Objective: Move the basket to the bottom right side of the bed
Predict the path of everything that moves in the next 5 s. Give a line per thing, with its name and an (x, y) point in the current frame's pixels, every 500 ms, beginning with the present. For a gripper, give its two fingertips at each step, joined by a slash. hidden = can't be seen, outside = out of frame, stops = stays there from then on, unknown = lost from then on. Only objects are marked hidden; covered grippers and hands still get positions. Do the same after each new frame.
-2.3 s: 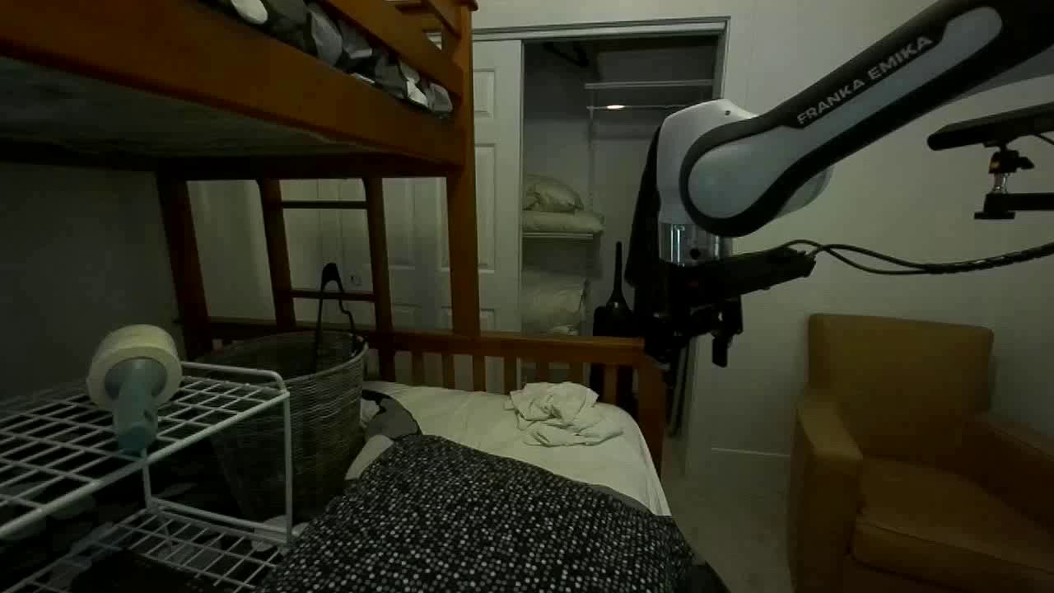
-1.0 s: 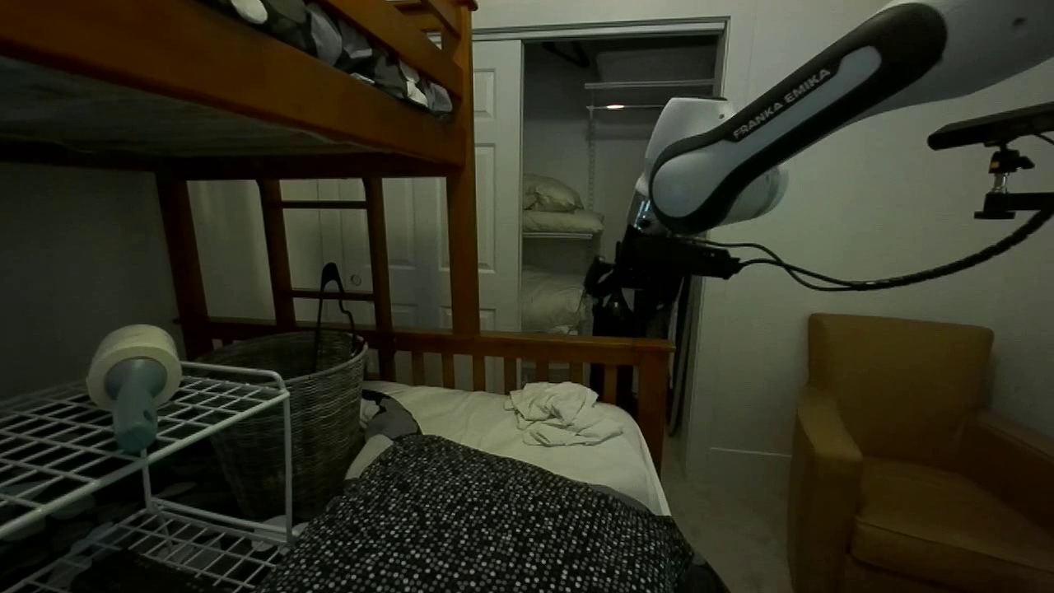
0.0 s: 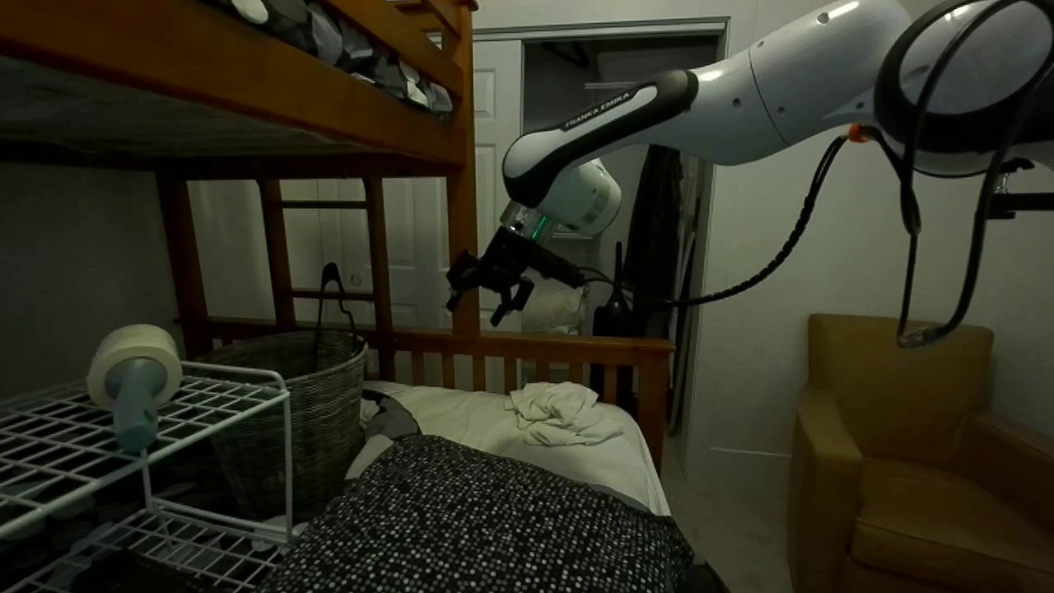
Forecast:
gripper: (493, 324)/(453, 311) (471, 323)/(429, 303) (416, 347)/(371, 322) (404, 351)/(358, 324) (394, 368)/(350, 341) (403, 378)/(360, 355) (399, 386)/(373, 374) (396, 405)/(396, 405) (382, 379)/(363, 372) (370, 348)/(323, 327) (400, 349)/(355, 330)

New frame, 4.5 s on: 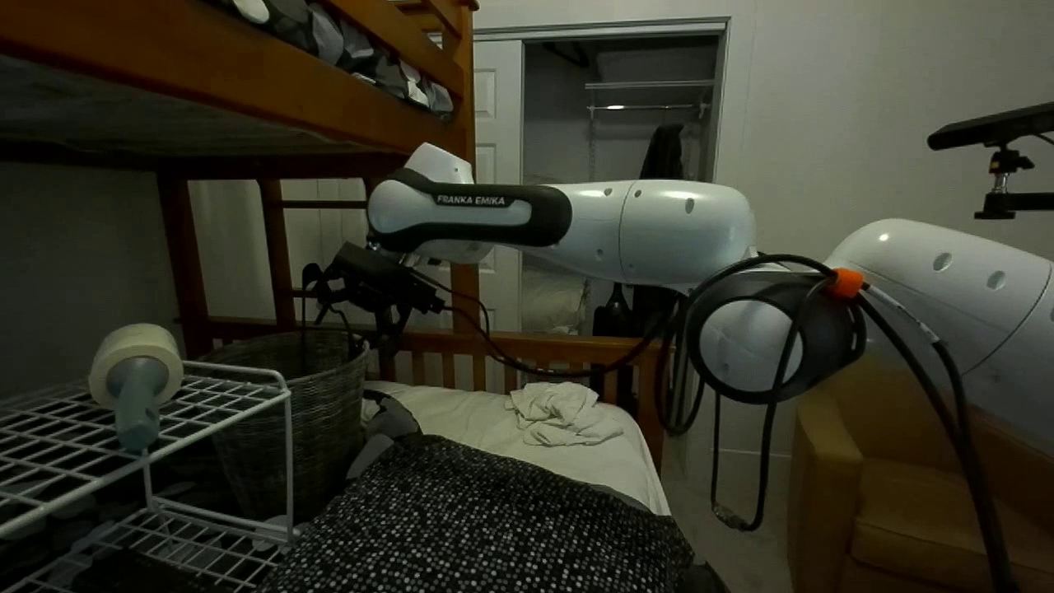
woven wicker basket: (290, 422) (290, 422) (290, 422) (290, 422) (290, 422) (297, 419) (303, 418) (309, 415) (296, 384) (286, 349) (314, 347)
black clothes hanger: (321, 329) (321, 329) (321, 329) (321, 329) (321, 329) (329, 328) (337, 329) (352, 329) (345, 298) (326, 262) hidden
gripper: (372, 346)/(324, 324) (400, 349)/(355, 329) (389, 343)/(350, 316) (384, 357)/(348, 328) (391, 383)/(354, 353) (406, 406)/(369, 379) (396, 393)/(376, 377) (390, 382)/(384, 377) (376, 362)/(371, 359) (357, 305)/(352, 302) (373, 303)/(369, 299)

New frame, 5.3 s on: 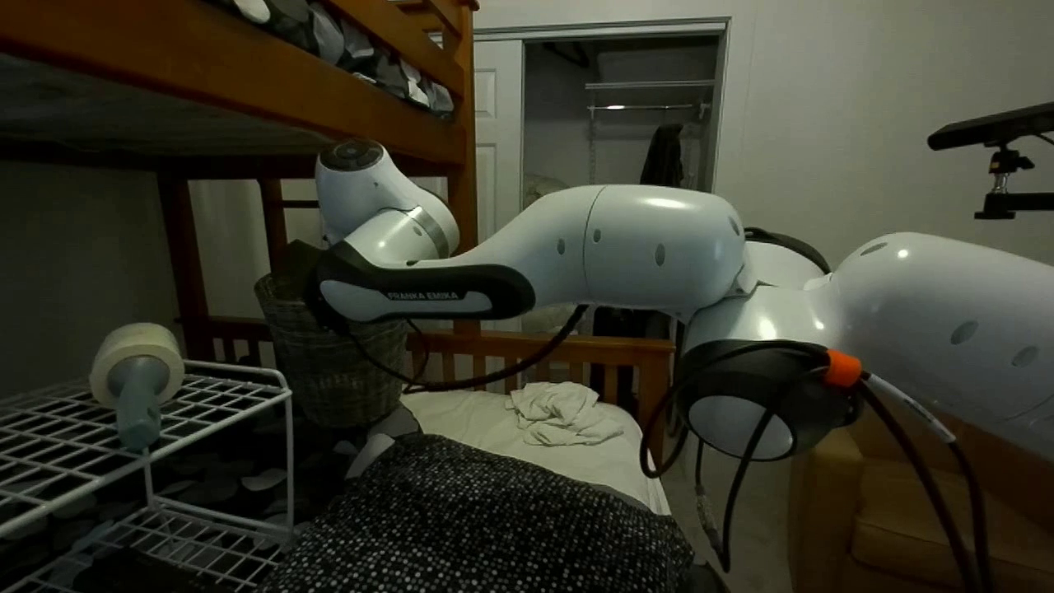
woven wicker basket: (333, 346) (340, 364) (383, 361) (421, 363) (419, 367) (422, 374) (425, 377) (427, 365) (423, 361) (424, 361) (431, 355)
gripper: (375, 317)/(372, 313) (380, 333)/(377, 329) (406, 328)/(404, 324) (425, 334)/(425, 329) (430, 337)/(428, 332) (433, 324)/(430, 321) (435, 338)/(431, 335) (434, 311)/(431, 306) (427, 321)/(425, 316) stops

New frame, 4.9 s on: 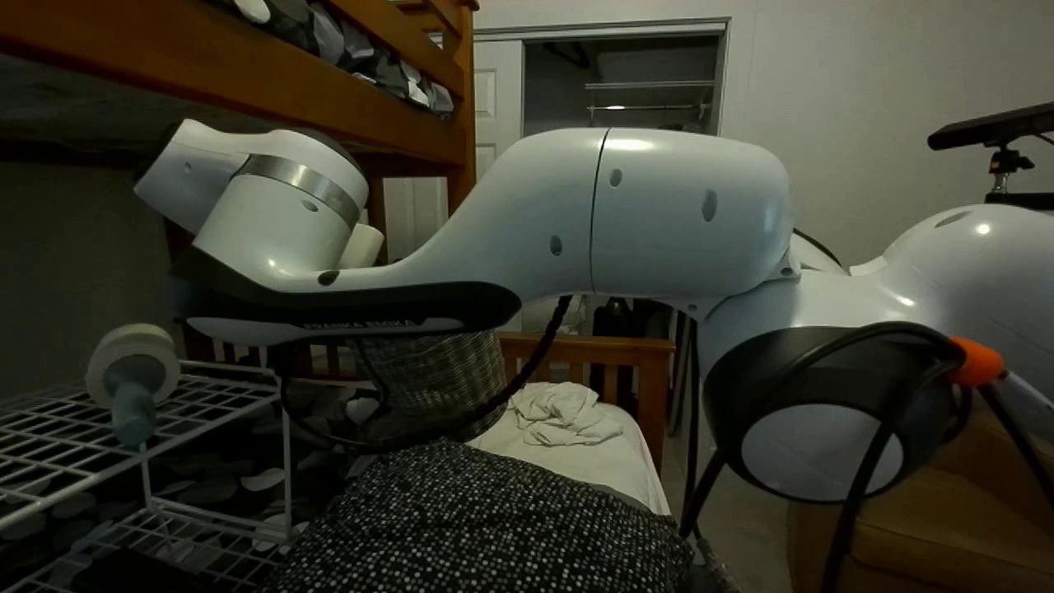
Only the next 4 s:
woven wicker basket: (425, 361) (450, 340) (474, 320) (493, 337) (512, 354) (531, 372) (542, 388) stops
gripper: (428, 321)/(426, 316) (437, 310)/(436, 304) (467, 284)/(467, 279) (465, 282)/(465, 277) (484, 300)/(485, 296) (517, 330)/(518, 326) (533, 352)/(537, 341) (532, 349)/(541, 321) (523, 305)/(534, 274)

